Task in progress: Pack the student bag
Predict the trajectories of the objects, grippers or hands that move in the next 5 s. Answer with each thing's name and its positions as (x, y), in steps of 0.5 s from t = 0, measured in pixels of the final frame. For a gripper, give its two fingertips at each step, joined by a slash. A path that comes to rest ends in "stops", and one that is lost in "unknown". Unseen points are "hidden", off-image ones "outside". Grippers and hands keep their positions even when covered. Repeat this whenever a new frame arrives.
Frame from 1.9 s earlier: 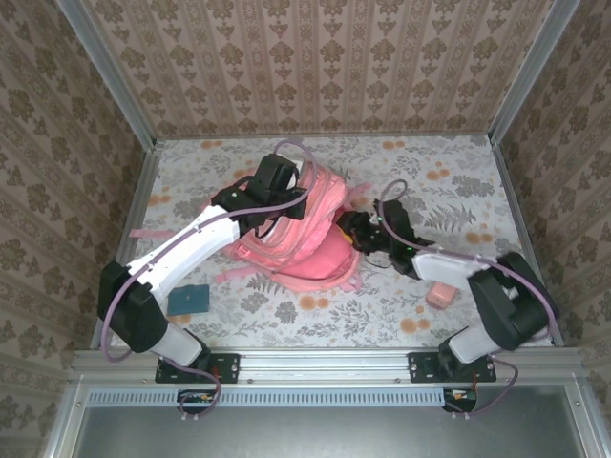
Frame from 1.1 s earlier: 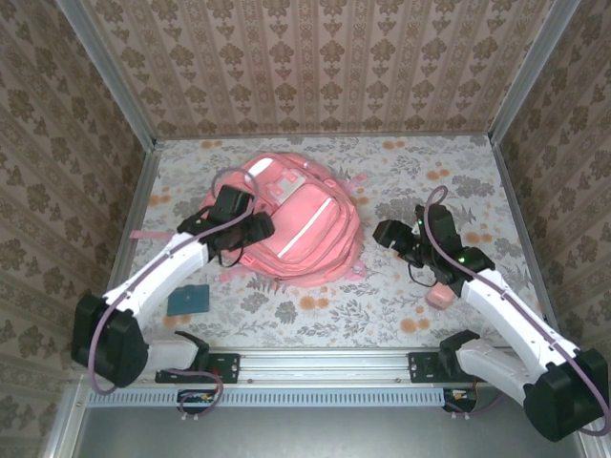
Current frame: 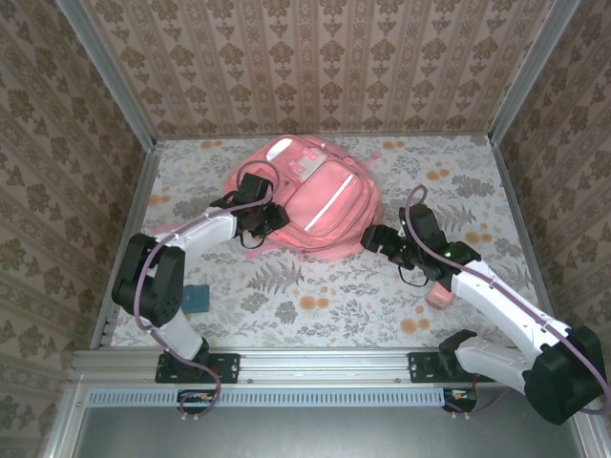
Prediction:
robot's left gripper: (275, 225)/(284, 221) (267, 243)/(278, 234) (287, 244)/(293, 237) (290, 244)/(292, 242) (301, 237)/(301, 237) (302, 239)/(302, 239) (303, 239)/(303, 239) (295, 241)/(295, 241) (286, 241)/(286, 241) stops
robot's right gripper: (365, 239)/(388, 250) (338, 249)/(364, 251) (331, 258)/(356, 259) (326, 265)/(351, 264) (317, 265)/(334, 263) (317, 253)/(331, 252) (322, 249)/(325, 249) (360, 252)/(363, 252) (349, 255)/(360, 252) (351, 255)/(354, 254) (351, 255)/(353, 254)

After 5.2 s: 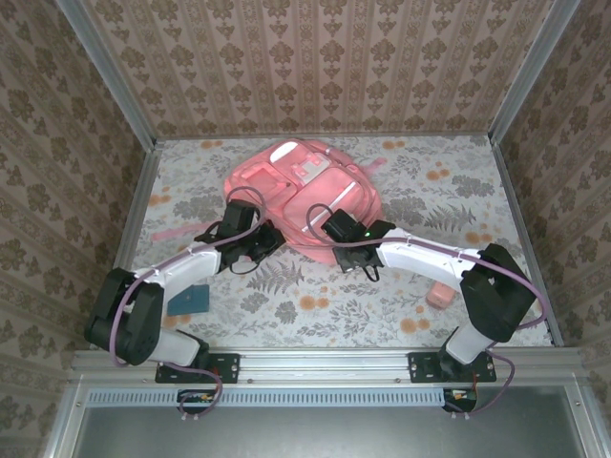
pink backpack: (303, 198) (297, 199) (293, 200) (293, 200) (293, 200) (291, 201) (289, 200) (292, 202) (305, 202) stops
robot's left gripper: (283, 240)/(283, 240) (269, 240)/(269, 240) (248, 241)/(259, 230) (275, 259)/(286, 246) (288, 264)/(297, 251) (284, 258)/(286, 255) (271, 252)/(271, 252) (258, 247)/(259, 246) (248, 239)/(259, 229) (273, 259)/(284, 248) (276, 257)/(281, 250)
robot's right gripper: (352, 254)/(354, 253) (362, 249)/(369, 248) (343, 254)/(356, 251) (341, 257)/(351, 253) (344, 256)/(345, 255) (335, 260)/(335, 260) (347, 247)/(347, 247) (321, 265)/(321, 265) (300, 279)/(301, 279) (307, 261)/(328, 258) (313, 264)/(335, 260)

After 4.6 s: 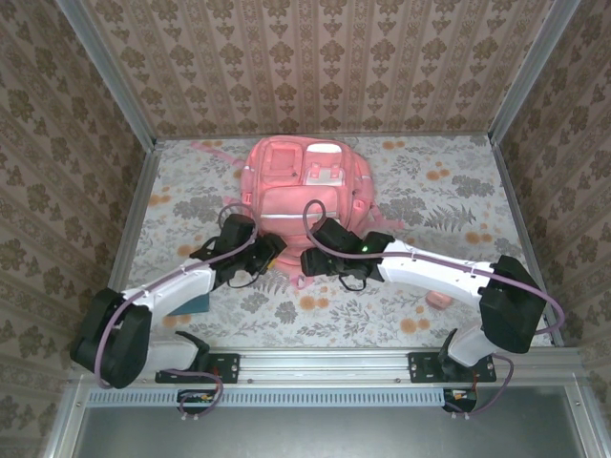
robot's left gripper: (275, 257)/(284, 247) (276, 256)/(280, 251) (277, 256)/(279, 253) (277, 256)/(280, 252) (274, 258)/(277, 253) (266, 252)/(266, 252) (251, 254)/(251, 254) (245, 258)/(255, 248) (271, 234)/(296, 234) (291, 226)/(311, 247) (293, 226)/(304, 246)
robot's right gripper: (308, 262)/(331, 259) (312, 266)/(333, 262) (304, 268)/(314, 265) (313, 267)/(313, 267) (300, 268)/(300, 268) (332, 256)/(332, 255) (362, 233)/(362, 233) (360, 230)/(377, 229) (373, 247)/(402, 249) (372, 254)/(403, 257) (365, 251)/(397, 255)

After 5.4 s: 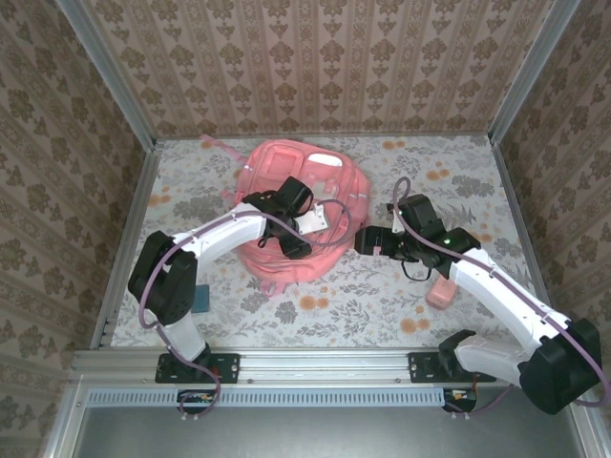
robot's left gripper: (296, 230)/(303, 250) (294, 225)/(296, 230) (290, 221)/(290, 222) (286, 224)/(286, 225) (287, 224)/(287, 225) (289, 227)/(289, 227) (289, 227)/(289, 227) (289, 227)/(289, 227) (290, 226)/(291, 226) (298, 224)/(298, 224) (300, 222)/(300, 223)
robot's right gripper: (359, 242)/(390, 246) (353, 226)/(384, 234) (334, 195)/(356, 205) (322, 196)/(342, 205) (327, 203)/(338, 209) (331, 208)/(338, 212) (333, 211)/(338, 213) (335, 213)/(338, 214) (335, 219)/(337, 220) (314, 252)/(317, 253) (340, 225)/(352, 233)

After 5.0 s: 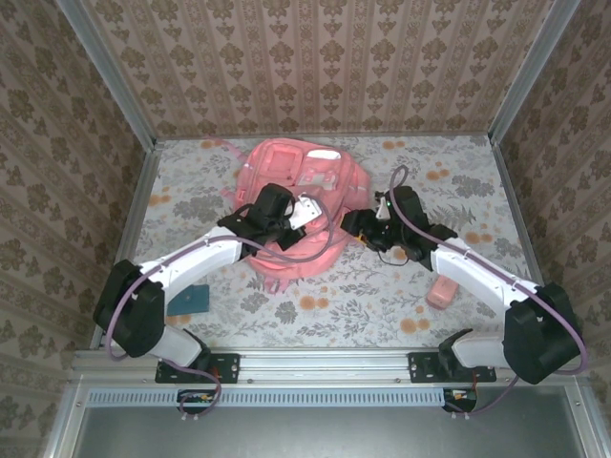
pink backpack: (300, 208) (297, 210) (297, 211) (297, 211) (296, 211) (288, 212) (282, 214) (281, 214) stops
robot's left gripper: (300, 222)/(300, 223) (299, 226)/(299, 226) (299, 226)/(299, 226) (298, 225)/(299, 226) (298, 225)/(298, 226) (284, 212)/(298, 227) (276, 238)/(297, 240) (294, 255)/(309, 250) (293, 254)/(306, 247) (289, 255)/(298, 249) (286, 255)/(294, 251)
robot's right gripper: (340, 225)/(351, 234) (328, 215)/(336, 223) (324, 212)/(330, 219) (325, 209)/(333, 219) (324, 210)/(329, 217) (311, 216)/(314, 220) (303, 222)/(305, 225) (301, 226)/(303, 229) (298, 227)/(300, 230) stops

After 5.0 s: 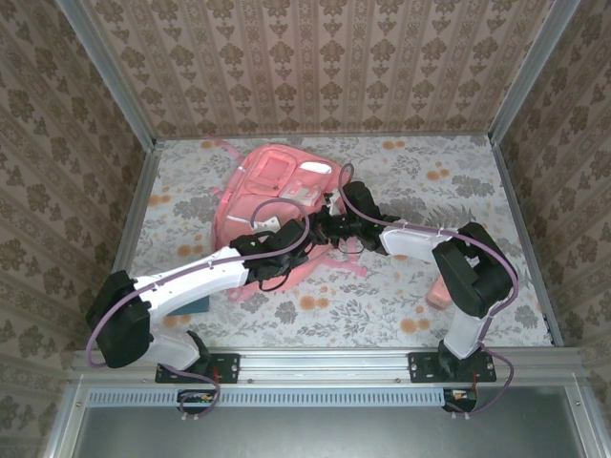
pink backpack: (277, 217) (278, 216) (286, 214) (293, 212) (297, 212) (303, 212) (308, 212) (312, 212) (313, 214) (309, 211) (304, 208)
robot's left gripper: (286, 255)/(294, 251) (288, 254)/(288, 254) (285, 248)/(285, 248) (299, 246)/(299, 246) (298, 245)/(298, 245) (282, 247)/(282, 247) (316, 245)/(316, 245) (306, 244)/(306, 244) (274, 245)/(274, 245) (248, 234)/(264, 233) (258, 229)/(284, 233)
robot's right gripper: (295, 231)/(297, 233) (297, 232)/(298, 233) (317, 218)/(320, 222) (312, 227)/(317, 234) (322, 224)/(323, 225) (338, 216)/(341, 221) (321, 216)/(329, 231) (331, 220)/(332, 223) (335, 215)/(336, 218) (333, 215)/(334, 218) (317, 204)/(318, 206)

